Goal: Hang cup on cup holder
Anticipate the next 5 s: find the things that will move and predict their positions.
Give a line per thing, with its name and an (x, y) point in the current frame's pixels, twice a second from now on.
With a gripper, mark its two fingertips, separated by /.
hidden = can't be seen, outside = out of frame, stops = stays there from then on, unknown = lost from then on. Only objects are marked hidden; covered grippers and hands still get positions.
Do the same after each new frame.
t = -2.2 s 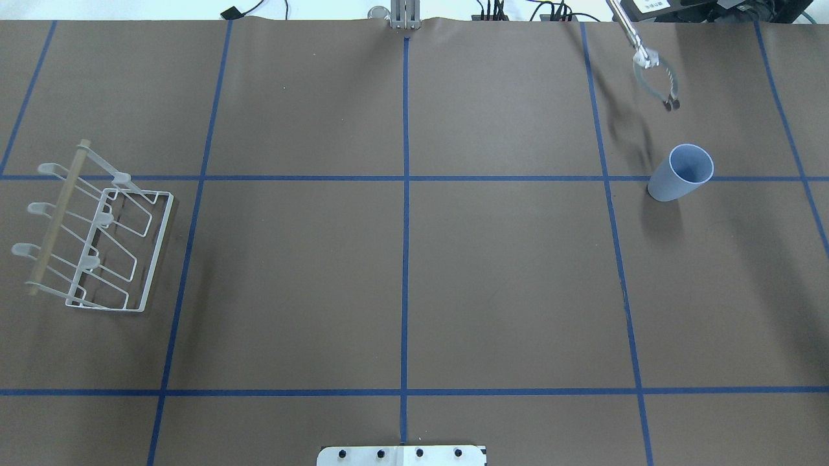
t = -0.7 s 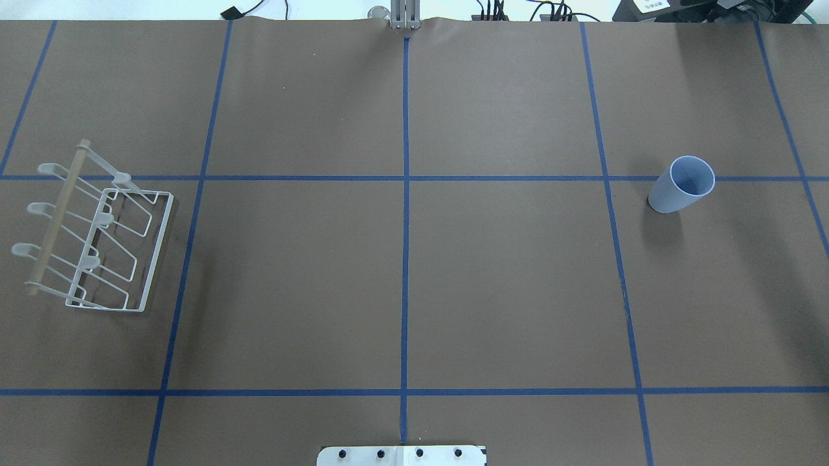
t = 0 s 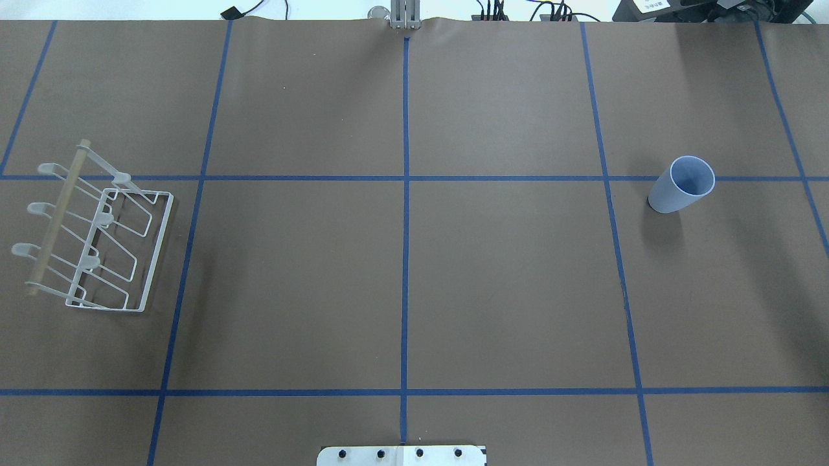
light blue cup: (681, 184) (681, 184) (681, 184) (681, 184) (681, 184) (681, 184) (681, 184) (681, 184) (681, 172) (670, 147) (619, 140)
robot's right gripper: outside outside outside outside (776, 164)/(819, 156) (713, 166)/(756, 160) (693, 173)/(735, 166) (690, 184)/(717, 179) (694, 173)/(696, 173) (692, 145)/(694, 145) (627, 142)/(629, 142)

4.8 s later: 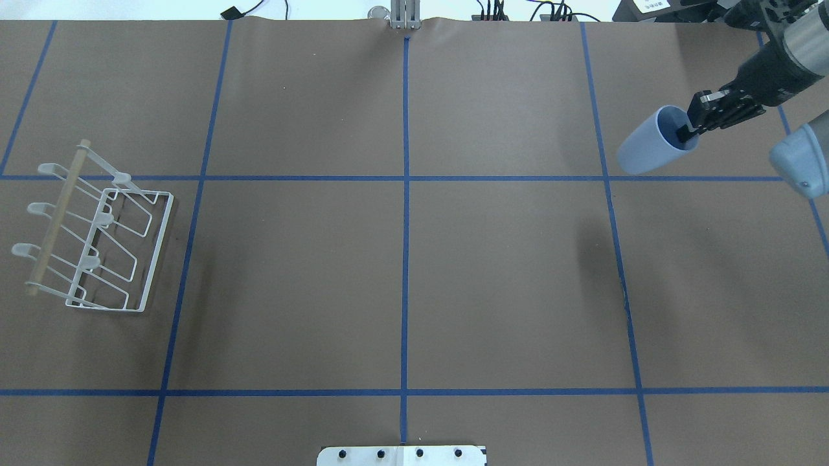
light blue cup: (657, 140) (561, 141) (527, 147) (500, 155) (482, 155) (467, 153) (420, 137) (428, 132) (424, 139) (418, 147) (413, 155)
robot's left gripper: outside outside (126, 119)/(163, 98) (232, 136)/(261, 101) (258, 155)/(286, 117) (299, 174)/(322, 131) (337, 168)/(342, 109) (346, 162)/(332, 92) (359, 179)/(344, 110) (378, 185)/(363, 113) (385, 186)/(370, 114)
robot's right gripper: (658, 140)/(660, 140) (581, 146)/(583, 147) (546, 143)/(547, 144) (525, 152)/(527, 153) (513, 183)/(514, 183) (484, 168)/(485, 170) (446, 162)/(447, 164) (455, 162)/(456, 165) (442, 165)/(442, 169) (438, 178)/(438, 182) (436, 187)/(436, 190)

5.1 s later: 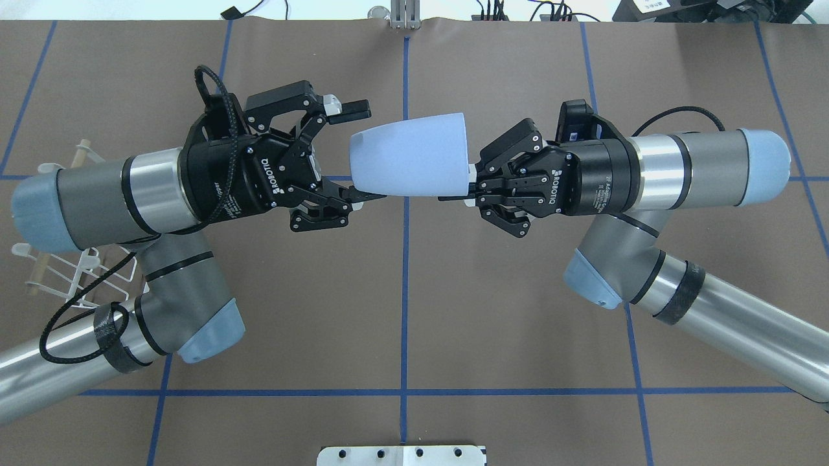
light blue cup: (412, 157) (409, 155) (394, 149) (368, 131) (306, 85) (220, 62) (152, 100) (93, 135) (100, 148) (107, 160) (116, 165)
robot's left gripper: (386, 187)/(370, 115) (391, 183)/(381, 129) (389, 185)/(379, 132) (347, 153)/(340, 110) (261, 89)/(269, 55) (132, 44)/(155, 20) (65, 60)/(103, 52) (58, 120)/(105, 120) (68, 135)/(115, 136) (76, 143)/(122, 144) (86, 149)/(129, 150)
robot's right gripper: (436, 187)/(436, 190) (437, 187)/(437, 190) (462, 148)/(459, 200) (555, 136)/(543, 189) (608, 153)/(611, 174) (694, 155)/(713, 156) (756, 140)/(789, 132) (792, 147)/outside (806, 150)/outside stops

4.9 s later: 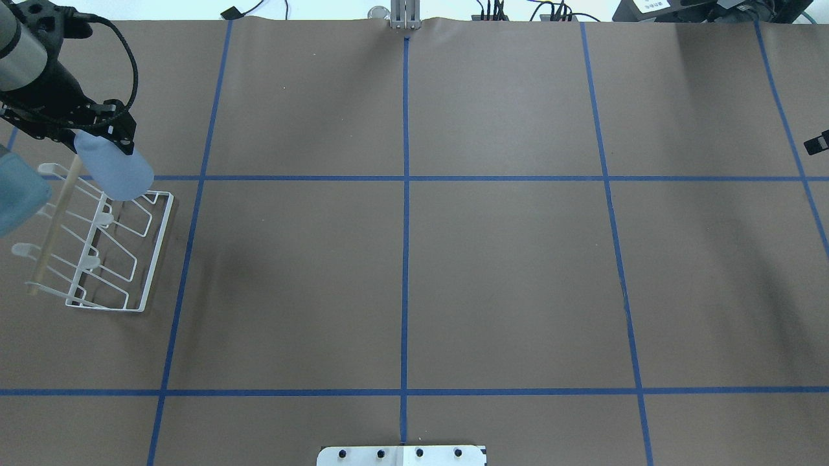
light blue cup: (115, 164) (118, 168) (118, 173) (129, 184) (139, 191) stops
robot's left gripper: (84, 149)/(128, 150) (89, 152)/(132, 153) (89, 157)/(131, 159) (81, 160)/(132, 163) (30, 147)/(86, 156) outside outside outside outside outside outside
robot's right gripper: (804, 149)/outside (804, 149)/outside (804, 149)/outside (804, 149)/outside (811, 149)/outside (828, 151)/outside outside outside outside outside outside

